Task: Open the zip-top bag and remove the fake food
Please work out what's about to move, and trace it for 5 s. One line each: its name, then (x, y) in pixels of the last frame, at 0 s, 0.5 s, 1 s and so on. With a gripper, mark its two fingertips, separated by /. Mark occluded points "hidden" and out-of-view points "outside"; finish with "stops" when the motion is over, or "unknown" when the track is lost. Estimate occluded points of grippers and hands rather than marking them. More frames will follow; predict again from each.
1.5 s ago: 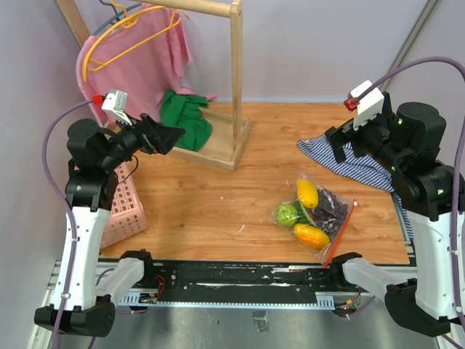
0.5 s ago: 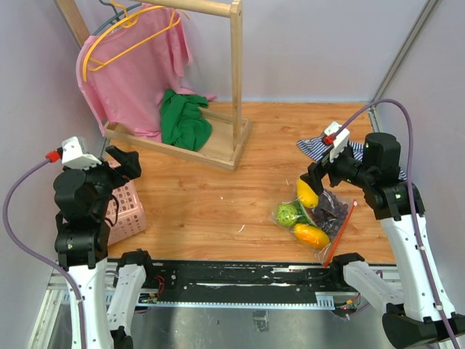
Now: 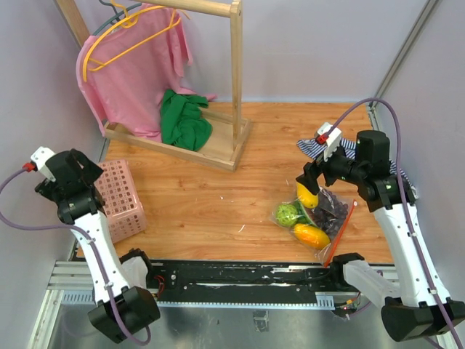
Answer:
pink perforated plastic basket: (114, 204) (123, 195) (132, 187) (140, 181) (146, 186) stops
clear zip-top bag of fake food: (315, 217) (315, 217) (315, 217) (315, 217) (315, 217) (315, 217) (315, 217) (315, 217) (314, 217) (299, 214) (292, 211)
robot's left gripper: (66, 192)/(87, 168) (85, 195)/(96, 174) (108, 170)/(109, 169) (153, 157)/(155, 156) (160, 165)/(184, 161) (174, 152)/(195, 152) (244, 191)/(258, 201) (275, 188)/(292, 197) (290, 195)/(295, 198) (273, 195)/(273, 195) (243, 171)/(244, 171)
robot's right gripper: (297, 178)/(316, 157) (299, 178)/(319, 158) (302, 179)/(322, 158) (303, 181)/(323, 160) (303, 187)/(321, 166) (302, 204)/(315, 181) (311, 191)/(327, 173) (310, 194)/(326, 177) (311, 194)/(327, 178) (311, 194)/(327, 178) (308, 203)/(321, 185)

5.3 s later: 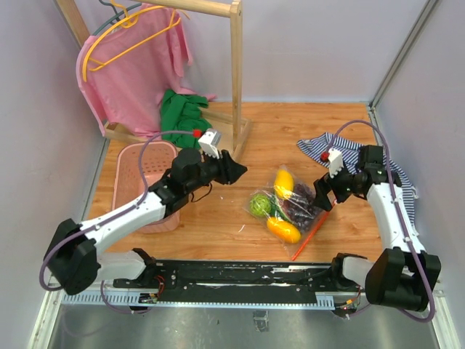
clear zip-top bag of fake food: (289, 210) (289, 210) (289, 210) (281, 207) (270, 202) (268, 199) (268, 199) (268, 197) (267, 192) (264, 189) (262, 188)
robot's left gripper: (239, 165)/(247, 168) (268, 219)/(275, 226) (262, 235)/(276, 242) (261, 224)/(276, 229) (249, 204)/(266, 211) (274, 221)/(292, 236) (273, 224)/(288, 239) (269, 228)/(275, 234) (269, 219)/(269, 219) (261, 202)/(262, 202) (265, 198)/(265, 198)
robot's right gripper: (314, 203)/(331, 188) (332, 202)/(347, 195) (336, 211)/(339, 210) (315, 209)/(318, 207) (298, 206)/(303, 200) (310, 198)/(319, 188) (322, 192)/(334, 185) (320, 192)/(333, 185) (316, 193)/(329, 183) (310, 195)/(319, 175) (292, 220)/(292, 201)

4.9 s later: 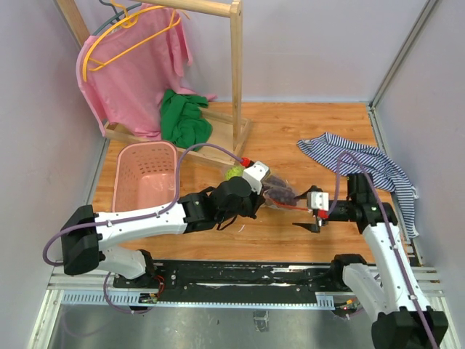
clear zip-top bag of fake food: (262, 188) (263, 189) (264, 189) (268, 190) (273, 190) (274, 191) (272, 191) (264, 189) (259, 189) stops
robot's left gripper: (264, 198)/(265, 198) (266, 201)/(267, 201) (265, 198)/(270, 201) (246, 191)/(264, 205) (270, 180)/(284, 195) (279, 187)/(284, 195) (272, 187)/(273, 187) (255, 181)/(255, 181) (248, 182)/(248, 182) stops
robot's right gripper: (293, 222)/(294, 198) (287, 208)/(288, 198) (287, 201)/(288, 200) (295, 190)/(295, 189) (297, 188)/(297, 187) (296, 190)/(296, 189) (294, 195)/(299, 181) (297, 195)/(307, 171) (299, 200)/(307, 174) (295, 201)/(297, 186) (294, 192)/(294, 190)

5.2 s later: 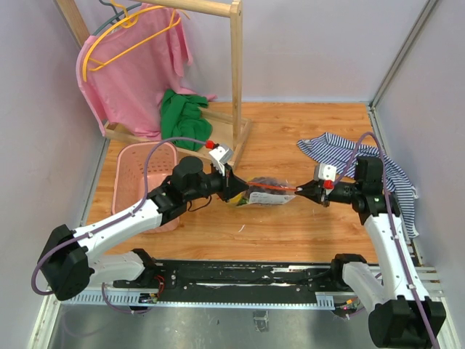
clear zip-top bag of fake food: (260, 191) (263, 194) (262, 196) (262, 198) (260, 199) (263, 203) (265, 204) stops
robot's left gripper: (248, 185)/(248, 185) (244, 163)/(257, 181) (280, 169)/(283, 192) (285, 191)/(285, 191) (275, 190)/(275, 190) (280, 187)/(280, 188) (280, 187)/(281, 188) (274, 174)/(281, 191) (258, 167)/(270, 186) (276, 170)/(286, 192) (286, 168)/(291, 182)
robot's right gripper: (296, 191)/(296, 188) (299, 184)/(300, 182) (297, 186)/(298, 184) (297, 187)/(297, 184) (291, 197)/(297, 171) (283, 196)/(285, 176) (283, 188)/(284, 186) (284, 190)/(284, 189) stops

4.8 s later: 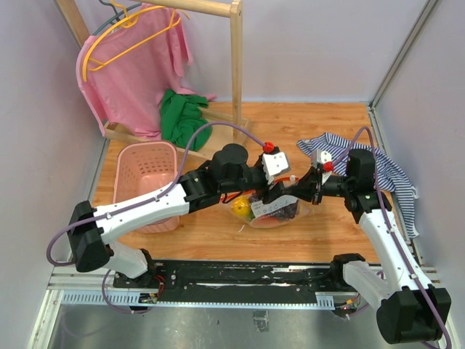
clear zip-top bag of fake food: (265, 206) (264, 206) (264, 207) (263, 208) (262, 208) (262, 208) (259, 211) (257, 214) (254, 209) stops
robot's left gripper: (285, 171)/(291, 190) (289, 175)/(292, 187) (293, 178)/(294, 184) (293, 181)/(293, 183) (289, 182)/(290, 184) (286, 185)/(287, 187) (284, 186)/(285, 188) (284, 188)/(284, 190) (285, 189)/(285, 190) (281, 181)/(282, 183) (279, 181)/(279, 183)
robot's right gripper: (284, 191)/(284, 190) (283, 192)/(283, 191) (283, 193)/(283, 192) (283, 193)/(283, 192) (283, 192)/(283, 191) (284, 191)/(284, 190) (283, 193)/(283, 190) (278, 204)/(278, 190) (277, 199)/(277, 198) (280, 192)/(281, 191) (279, 194)/(281, 185)

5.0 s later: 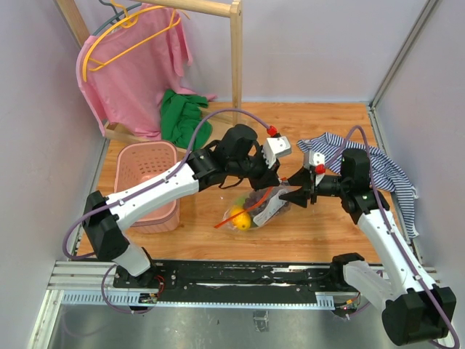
clear zip-top bag of fake food: (256, 208) (251, 210) (248, 211) (248, 211) (249, 211) (249, 211) (249, 209) (249, 209) (253, 205) (260, 199) (264, 196)
robot's left gripper: (279, 181)/(279, 183) (277, 186)/(277, 188) (277, 188)/(278, 190) (277, 189)/(277, 191) (277, 190)/(277, 192) (271, 194)/(272, 196) (268, 196)/(268, 198) (270, 197)/(270, 199) (269, 193)/(270, 195) (267, 184)/(267, 186) (262, 181)/(263, 183)
robot's right gripper: (279, 196)/(281, 184) (280, 196)/(280, 185) (280, 192)/(280, 188) (281, 191)/(281, 187) (281, 188)/(281, 187) (285, 186)/(285, 184) (284, 197)/(285, 178) (279, 196)/(279, 186) (283, 190)/(283, 189) (290, 183)/(291, 182) (295, 180)/(295, 179)

